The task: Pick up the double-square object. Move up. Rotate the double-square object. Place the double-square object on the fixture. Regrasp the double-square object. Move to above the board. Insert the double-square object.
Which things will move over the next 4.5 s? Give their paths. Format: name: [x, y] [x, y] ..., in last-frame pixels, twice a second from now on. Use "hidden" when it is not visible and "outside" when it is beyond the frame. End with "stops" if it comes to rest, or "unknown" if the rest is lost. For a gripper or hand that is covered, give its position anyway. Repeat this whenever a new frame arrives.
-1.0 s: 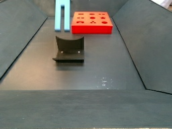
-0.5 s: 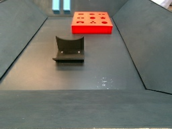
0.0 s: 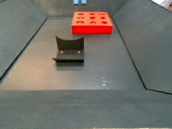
light blue double-square peg: [80, 1] hidden hidden [89, 1] [83, 4] [80, 5] [79, 6] [80, 7] [81, 7] [82, 7]

